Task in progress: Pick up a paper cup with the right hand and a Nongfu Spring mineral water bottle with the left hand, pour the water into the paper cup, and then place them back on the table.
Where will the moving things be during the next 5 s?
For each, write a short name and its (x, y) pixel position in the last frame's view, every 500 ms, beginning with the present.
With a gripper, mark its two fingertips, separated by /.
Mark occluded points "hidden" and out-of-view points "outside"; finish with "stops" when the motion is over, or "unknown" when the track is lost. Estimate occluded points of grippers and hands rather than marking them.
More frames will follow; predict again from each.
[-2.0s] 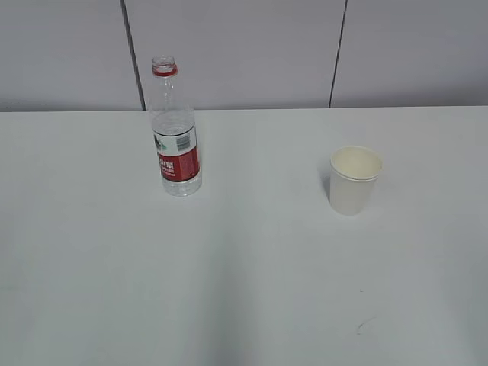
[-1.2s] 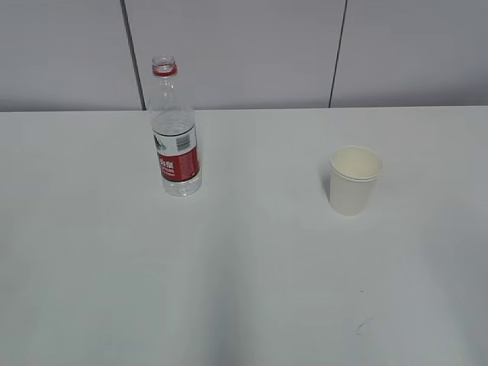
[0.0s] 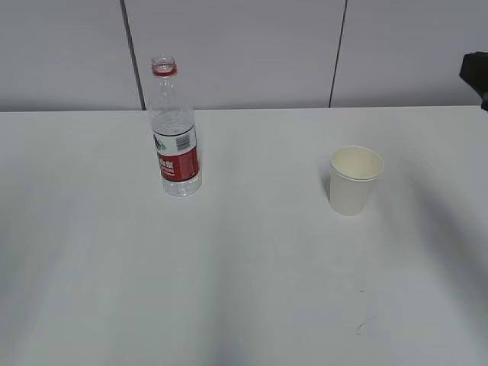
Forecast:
robot's left gripper: outside outside (9, 99)/(45, 104) (49, 116)/(81, 125) (49, 112)/(81, 121) (49, 115)/(81, 123) (49, 115)/(81, 124) (49, 115)/(82, 124) (49, 115)/(82, 124) (50, 116)/(82, 124) (51, 120)/(83, 129)
robot's right gripper: (468, 66)/outside (458, 66)/outside (446, 89)/outside (428, 159)/(472, 150) (396, 181)/(434, 170) (389, 205)/(426, 195) (380, 225)/(419, 215) (368, 200)/(410, 192) (344, 200)/(382, 194) (330, 192)/(365, 185) (326, 186)/(360, 179)

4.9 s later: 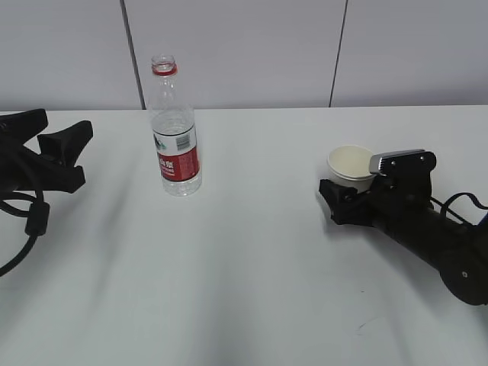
clear water bottle with red label: (175, 131) (175, 131) (175, 131) (175, 131) (174, 131) (174, 131) (172, 129) (176, 130) (173, 116) (169, 111) (170, 125)
white paper cup: (351, 179) (349, 178) (349, 178) (349, 179) (347, 179) (345, 180) (340, 182) (322, 192) (295, 200) (270, 193) (264, 195)
robot's left gripper: (50, 119)/(82, 128) (66, 134)/(96, 144) (85, 163)/(119, 176) (125, 159)/(156, 173) (146, 151)/(175, 160) (165, 143)/(193, 152) (171, 143)/(193, 150) (177, 144)/(198, 153) (170, 127)/(192, 137) (161, 120)/(183, 134) (160, 123)/(176, 145)
robot's right gripper: (326, 187)/(360, 179) (329, 186)/(356, 180) (330, 186)/(356, 180) (329, 186)/(356, 180) (329, 185)/(356, 180) (326, 187)/(352, 181) (321, 190)/(347, 182) (302, 204)/(324, 191) (274, 211)/(295, 197) (251, 201)/(270, 188) (247, 204)/(266, 191)

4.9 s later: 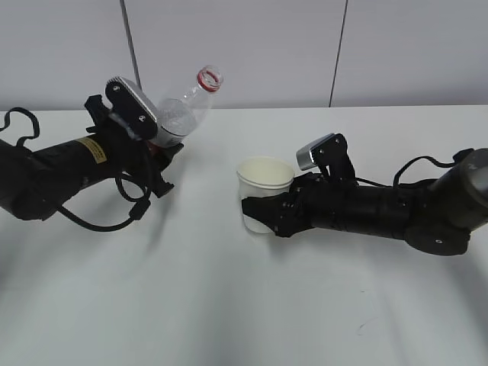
clear water bottle with red label: (170, 124) (172, 132) (172, 136) (173, 134) (176, 130) (178, 126) (180, 123) (180, 121) stops
robot's left gripper: (159, 123)/(177, 144) (163, 123)/(176, 148) (167, 122)/(176, 149) (165, 118)/(171, 145) (167, 110)/(171, 137) (172, 108)/(174, 135) (169, 100)/(172, 128) (169, 99)/(172, 126) stops

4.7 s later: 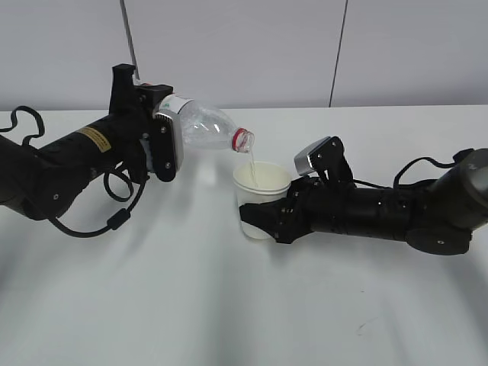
clear water bottle with red label: (180, 117) (180, 117) (180, 117) (180, 117) (180, 116) (182, 114) (172, 107) (155, 94) (144, 86) (138, 93) (133, 101)
white paper cup: (262, 200) (262, 200) (262, 200) (263, 198) (264, 195) (265, 193) (267, 187) (269, 182) (273, 175) (286, 163) (299, 152)
robot's left gripper: (169, 95)/(172, 122) (169, 95)/(172, 122) (169, 94)/(172, 121) (169, 94)/(172, 121) (169, 94)/(172, 121) (170, 93)/(174, 120) (157, 91)/(170, 117) (141, 94)/(164, 111) (136, 101)/(162, 107) (131, 116)/(156, 118) (130, 121)/(156, 123)
robot's right gripper: (245, 210)/(262, 195) (245, 210)/(262, 195) (245, 210)/(263, 195) (245, 209)/(263, 194) (247, 206)/(265, 190) (247, 206)/(265, 189) (250, 199)/(269, 182) (253, 193)/(272, 178) (253, 185)/(272, 171) (257, 177)/(278, 165) (279, 158)/(303, 150)

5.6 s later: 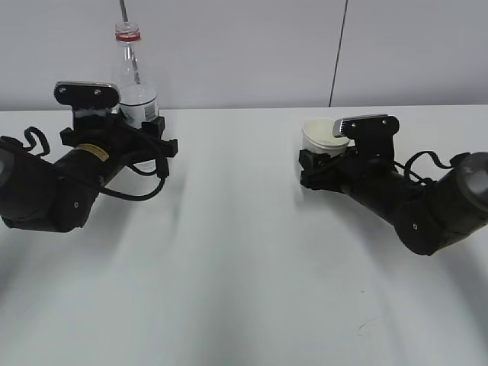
clear water bottle with red label: (138, 101) (138, 101) (138, 102) (139, 102) (139, 106) (141, 113) (140, 120) (136, 124) stops
robot's left gripper: (134, 120)/(159, 122) (134, 120)/(159, 122) (134, 120)/(160, 123) (134, 120)/(160, 123) (134, 121)/(160, 123) (136, 129)/(161, 132) (137, 136)/(161, 138) (133, 134)/(165, 138) (118, 121)/(153, 127) (101, 88)/(140, 94) (78, 69)/(118, 73)
robot's right gripper: (305, 157)/(332, 152) (305, 160)/(331, 156) (303, 159)/(331, 155) (301, 165)/(334, 160) (307, 168)/(340, 163) (319, 170)/(352, 164) (333, 167)/(370, 159) (336, 158)/(374, 150) (338, 163)/(375, 153) (352, 146)/(393, 136) (356, 106)/(398, 96)

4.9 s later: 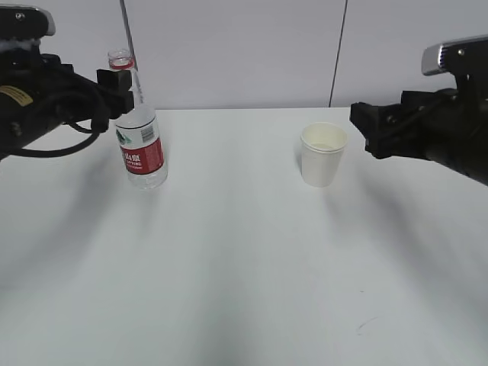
robot's left gripper: (82, 71)/(122, 76) (69, 38)/(108, 39) (41, 39)/(82, 43) outside/(30, 120) outside/(19, 102) outside outside stops
robot's right gripper: (357, 112)/(399, 102) (363, 68)/(407, 59) (405, 70)/(456, 64) (412, 100)/(466, 100) (427, 93)/(484, 93) outside outside outside stops

